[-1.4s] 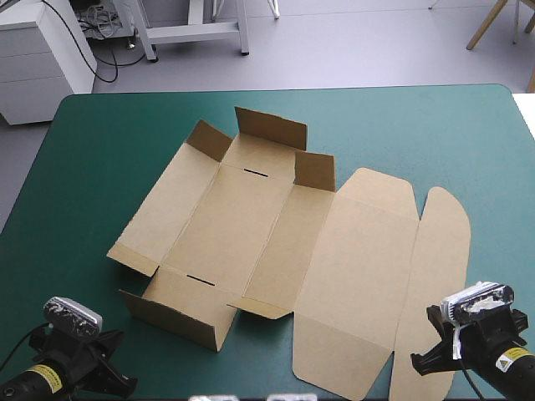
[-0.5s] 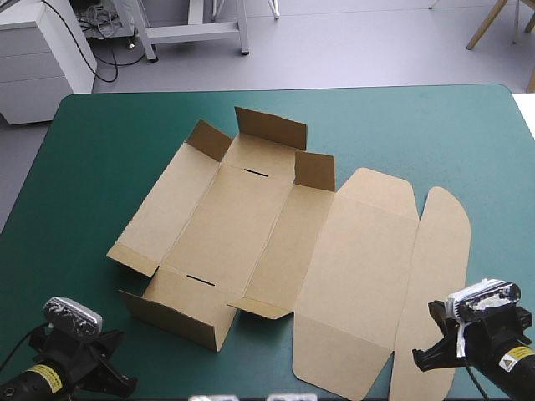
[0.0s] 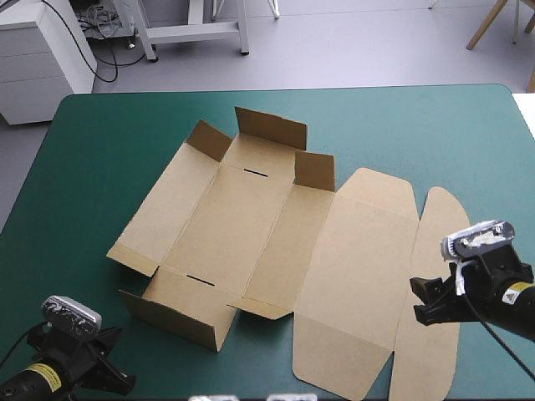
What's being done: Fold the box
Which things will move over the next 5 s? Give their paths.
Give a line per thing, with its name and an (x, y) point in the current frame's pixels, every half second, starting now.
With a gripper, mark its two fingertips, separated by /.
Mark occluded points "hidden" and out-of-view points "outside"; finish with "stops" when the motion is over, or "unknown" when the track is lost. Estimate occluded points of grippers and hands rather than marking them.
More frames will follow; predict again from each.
brown cardboard box: (306, 252) (306, 252) (306, 252) (306, 252) (306, 252) (306, 252) (300, 250) (291, 243) (282, 245) (279, 252) (281, 253)
left gripper: (120, 330)/(135, 378) (119, 313)/(134, 363) (118, 295)/(133, 348) (120, 280)/(134, 332) (130, 271)/(145, 316) (132, 265)/(148, 308) stops
right gripper: (415, 310)/(411, 282) (382, 253)/(384, 230) (349, 196)/(356, 178) (322, 154)/(333, 141) (314, 170)/(326, 157) (306, 179)/(319, 166) (305, 181)/(313, 172) (303, 172)/(308, 166) (288, 170)/(291, 165) (275, 177)/(277, 172) (272, 180)/(275, 166)

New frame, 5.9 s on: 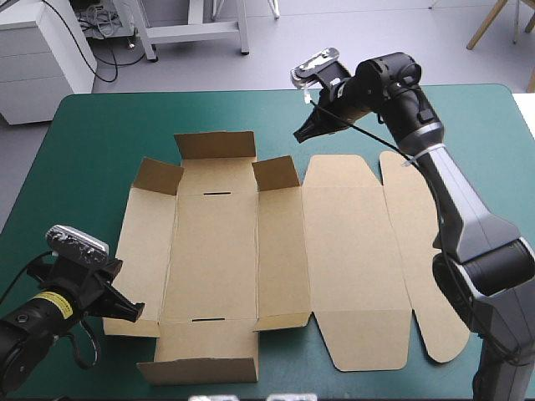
left gripper: (121, 262)/(143, 306) (124, 259)/(147, 297) (139, 228)/(164, 254) (146, 192)/(166, 214) (101, 178)/(104, 185) (85, 188)/(82, 194) (68, 197)/(60, 204) (76, 223)/(49, 240) (102, 247)/(63, 269) (134, 263)/(96, 280) (165, 278)/(132, 290)
right gripper: (297, 138)/(317, 115) (376, 187)/(398, 168) (408, 266)/(431, 240) (424, 319)/(445, 283) (423, 331)/(445, 295) (423, 328)/(445, 292) (423, 325)/(445, 289) stops

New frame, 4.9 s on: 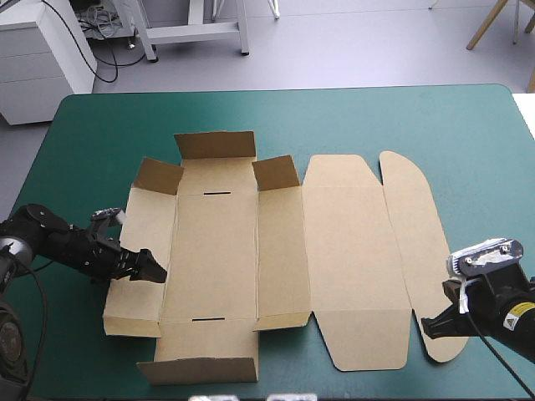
brown cardboard box: (281, 254) (283, 254) (286, 254) (307, 252) (306, 246) (305, 260) (303, 270) (302, 273) stops
left gripper: (166, 277)/(127, 291) (161, 283)/(151, 288) (159, 283)/(151, 286) (178, 225)/(170, 223) (204, 186)/(197, 173) (238, 176)/(235, 159) (247, 172)/(247, 158) (248, 175)/(248, 162) (248, 179)/(248, 167) stops
right gripper: (423, 322)/(445, 285) (422, 322)/(444, 284) (421, 321)/(443, 283) (425, 310)/(448, 270) (438, 291)/(463, 241) (444, 288)/(472, 239) (446, 290)/(474, 242) (443, 268)/(462, 225) (440, 239)/(445, 203) (419, 170)/(420, 143) (387, 108)/(391, 89)

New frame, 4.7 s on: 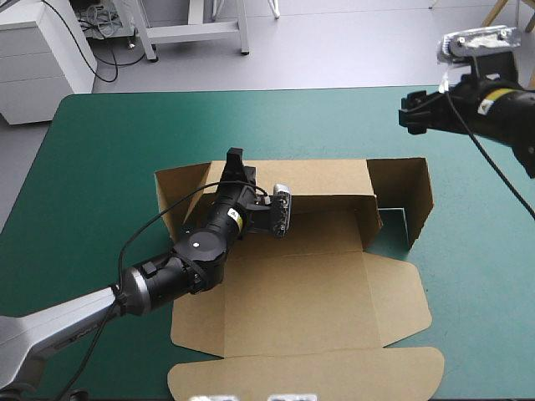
brown cardboard box: (301, 276) (301, 276) (300, 275) (299, 275) (297, 276) (297, 276) (297, 276) (296, 276) (298, 278) (301, 283) (304, 287)
left gripper: (248, 181)/(248, 170) (248, 181)/(248, 170) (248, 180)/(248, 169) (248, 180)/(248, 168) (248, 180)/(248, 168) (248, 180)/(248, 168) (249, 180)/(249, 168) (250, 180)/(251, 168) (258, 192)/(260, 172) (272, 215)/(276, 181) (287, 239)/(292, 189)
right gripper: (401, 122)/(405, 100) (375, 98)/(381, 81) (378, 132)/(383, 119) (383, 165)/(388, 154) (388, 196)/(391, 184) (381, 222)/(383, 212) (364, 228)/(363, 221) (353, 233)/(348, 219) (352, 236)/(347, 216) (352, 234)/(351, 213) (352, 232)/(355, 210)

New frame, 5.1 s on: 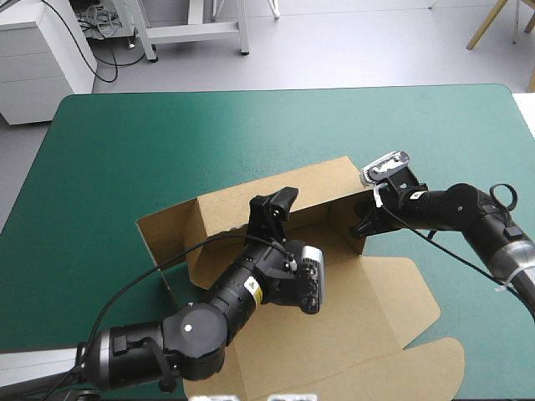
brown cardboard box: (304, 288) (304, 288) (304, 288) (311, 285) (322, 279) (324, 270) (324, 261) (323, 256) stops
left gripper: (291, 245)/(296, 191) (290, 272)/(297, 194) (208, 222)/(211, 172) (139, 182)/(133, 161) (115, 183)/(101, 171) (111, 186)/(95, 176) (112, 189)/(96, 179) stops
right gripper: (352, 231)/(356, 209) (352, 231)/(356, 209) (352, 231)/(356, 209) (360, 226)/(367, 208) (375, 216)/(386, 207) (372, 192)/(385, 186) (362, 164)/(376, 159) (359, 136)/(374, 137) (388, 119)/(407, 127) (379, 124)/(398, 132) (358, 156)/(374, 155)

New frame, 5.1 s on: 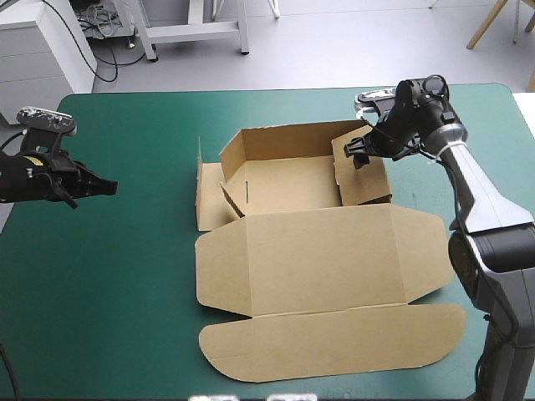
brown cardboard box: (323, 256) (323, 256) (326, 256) (356, 229) (372, 200) (365, 195) (359, 195) (362, 196) (356, 194) (342, 181) (337, 171)
left gripper: (116, 188)/(99, 178) (116, 188)/(99, 178) (116, 189)/(99, 179) (104, 213)/(89, 206) (131, 226)/(120, 222) (181, 209)/(175, 203) (202, 197)/(194, 188) (213, 181)/(202, 170) (222, 159)/(208, 143) (231, 152)/(216, 134) (232, 145)/(217, 129)
right gripper: (353, 164)/(368, 161) (354, 172)/(385, 165) (369, 168)/(378, 165) (403, 131)/(414, 127) (443, 106)/(455, 102) (445, 106)/(457, 101) (442, 104)/(454, 99) (442, 104)/(455, 99) (421, 104)/(434, 99) (387, 100)/(400, 95) (376, 95)/(389, 90)

